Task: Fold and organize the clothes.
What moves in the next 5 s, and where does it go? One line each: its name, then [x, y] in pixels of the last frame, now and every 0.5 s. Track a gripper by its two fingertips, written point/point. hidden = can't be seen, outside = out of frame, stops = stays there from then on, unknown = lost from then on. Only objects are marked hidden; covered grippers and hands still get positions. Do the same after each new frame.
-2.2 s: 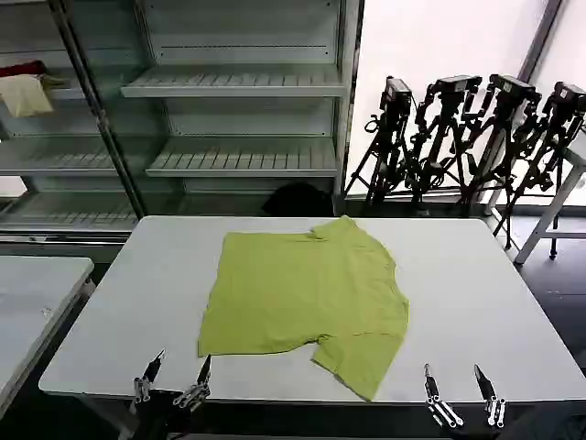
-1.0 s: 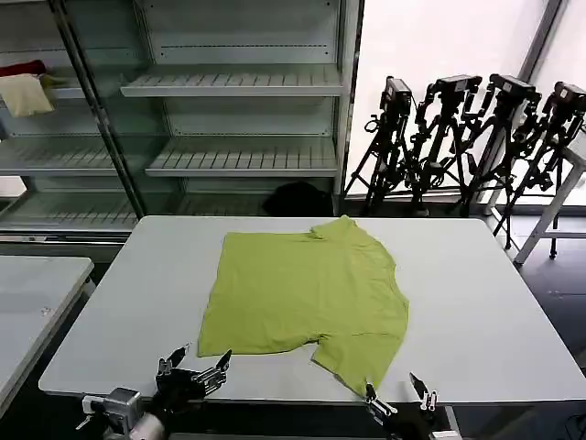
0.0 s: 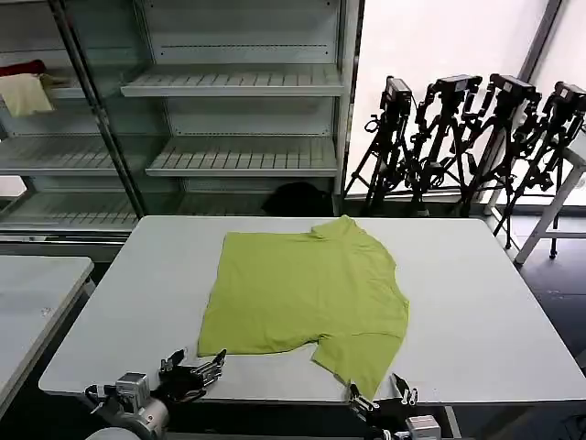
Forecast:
green T-shirt: [309, 298] [309, 297] [309, 296] [309, 293] [311, 282] [311, 274] [310, 270] stops
robot's left gripper: [204, 346]/[216, 346] [208, 349]/[209, 349] [207, 347]/[207, 347] [207, 326]/[208, 327] [215, 292]/[215, 292] [221, 267]/[222, 267] [224, 261]/[225, 261] [228, 264]/[229, 264] [212, 263]/[241, 260] [208, 266]/[237, 265] [202, 286]/[232, 287]
robot's right gripper: [352, 375]/[387, 369] [368, 374]/[368, 374] [370, 363]/[370, 363] [382, 333]/[382, 333] [382, 298]/[382, 298] [375, 269]/[375, 269] [362, 251]/[362, 251] [358, 255]/[358, 254] [349, 249]/[378, 239] [365, 260]/[396, 250] [383, 296]/[415, 290]

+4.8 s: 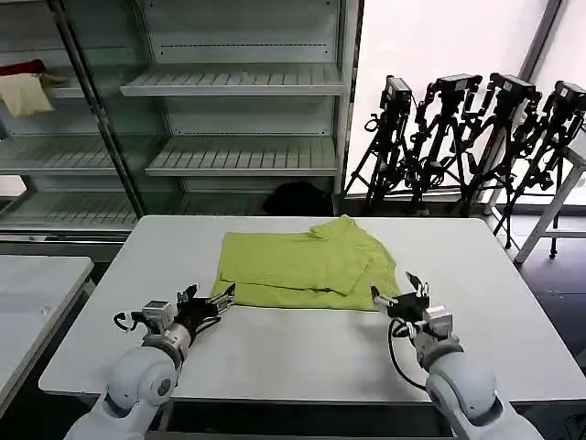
green T-shirt: [309, 269] [309, 269] [309, 269] [309, 269] [309, 269] [309, 269] [309, 272] [306, 287] [303, 308] [300, 332] [302, 337]
robot's left gripper: [204, 281]/[234, 282] [204, 289]/[234, 289] [202, 289]/[231, 289] [211, 292]/[222, 292] [216, 294]/[216, 294] [218, 292]/[218, 292] [211, 289]/[212, 289] [204, 303]/[205, 303] [183, 336]/[183, 336] [174, 366]/[180, 366] [157, 373]/[196, 371]
robot's right gripper: [374, 288]/[406, 280] [391, 300]/[423, 295] [390, 298]/[421, 295] [395, 293]/[415, 291] [399, 297]/[402, 296] [400, 296]/[400, 296] [408, 294]/[408, 294] [403, 314]/[403, 314] [411, 344]/[411, 344] [412, 374]/[418, 372] [402, 380]/[438, 372]

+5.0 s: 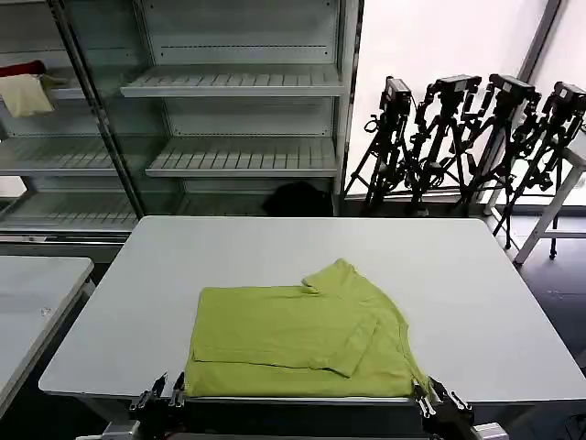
robot's left gripper: [157, 373]/[196, 371] [157, 344]/[198, 344] [181, 304]/[218, 308] [199, 283]/[231, 287] [199, 276]/[228, 280] [197, 277]/[225, 280] [204, 283]/[210, 283] [210, 288]/[211, 289] [213, 282]/[213, 282] [209, 276]/[209, 276] [195, 286]/[195, 286]
robot's right gripper: [402, 380]/[438, 372] [407, 353]/[446, 346] [384, 285]/[418, 278] [343, 253]/[371, 247] [327, 256]/[353, 250] [323, 263]/[348, 255] [324, 265]/[345, 258] [332, 267]/[336, 266] [334, 262]/[334, 262] [339, 252]/[339, 252] [352, 264]/[352, 264]

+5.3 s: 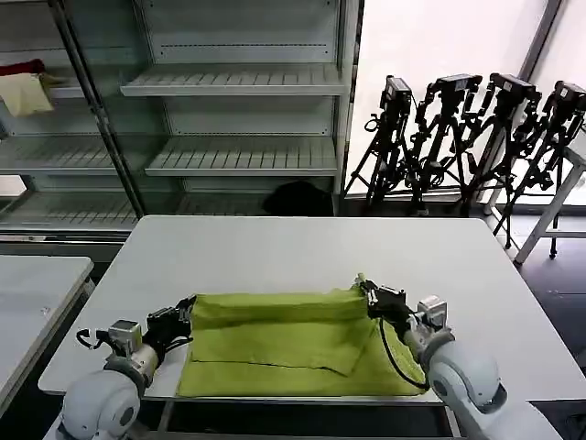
green T-shirt: [302, 344] [304, 350] [305, 356] [307, 361] stops
robot's left gripper: [195, 295]/[195, 295] [196, 312]/[196, 312] [198, 329]/[198, 329] [184, 335]/[218, 343] [181, 331]/[215, 341] [168, 326]/[205, 337] [159, 315]/[198, 320] [153, 328]/[191, 330] [173, 354]/[209, 352] [192, 349]/[226, 346] [204, 348]/[223, 346]
robot's right gripper: [357, 279]/[357, 279] [365, 308]/[365, 308] [371, 329]/[371, 329] [358, 344]/[389, 330] [375, 339]/[409, 330] [410, 312]/[451, 307] [425, 314]/[470, 310] [447, 321]/[494, 319] [456, 329]/[503, 328] [459, 330]/[505, 329] [461, 327]/[507, 326]

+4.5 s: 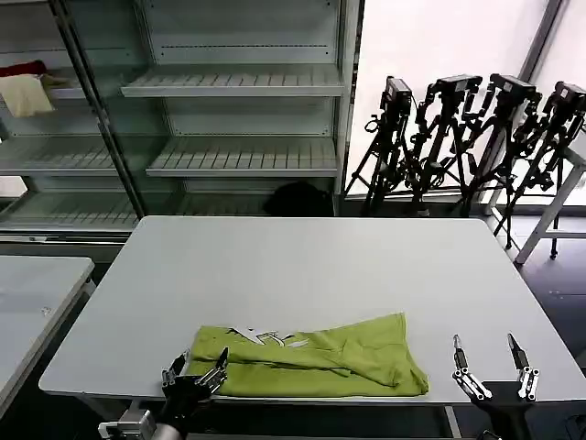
green T-shirt: [307, 361] [308, 361] [310, 361] [278, 355] [221, 342] [221, 339] [232, 343] [234, 344] [236, 344] [238, 345] [242, 345]
robot's left gripper: [192, 349]/[226, 346] [204, 348]/[223, 346] [221, 351]/[221, 351] [197, 331]/[197, 331] [111, 292]/[111, 292] [175, 301]/[175, 301] [246, 322]/[247, 322] [263, 319]/[271, 323] [255, 309]/[288, 326] [261, 305]/[296, 323] [207, 308]/[241, 317]
robot's right gripper: [459, 330]/[505, 329] [461, 327]/[507, 326] [462, 326]/[507, 326] [460, 321]/[504, 321] [462, 319]/[507, 320] [462, 320]/[508, 321] [460, 320]/[504, 321] [456, 318]/[501, 319] stops

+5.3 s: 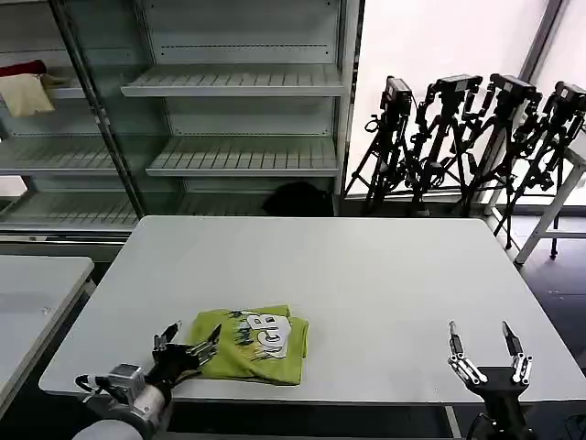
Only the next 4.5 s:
green T-shirt: [244, 346] [244, 346] [244, 346] [246, 346] [245, 342] [177, 312] [172, 301] [210, 310] [238, 310] [253, 313]
robot's left gripper: [187, 319]/[221, 322] [188, 328]/[219, 328] [196, 333]/[215, 331] [207, 335]/[207, 335] [209, 328]/[209, 328] [155, 299]/[155, 299] [151, 256]/[151, 256] [248, 309]/[248, 310] [255, 279]/[282, 298] [242, 256]/[275, 273]
robot's right gripper: [454, 318]/[499, 317] [454, 319]/[499, 319] [455, 319]/[500, 319] [455, 318]/[500, 318] [456, 315]/[501, 315] [453, 309]/[498, 309] [452, 307]/[497, 307] [448, 309]/[493, 308] [446, 308]/[490, 308] [438, 304]/[481, 302]

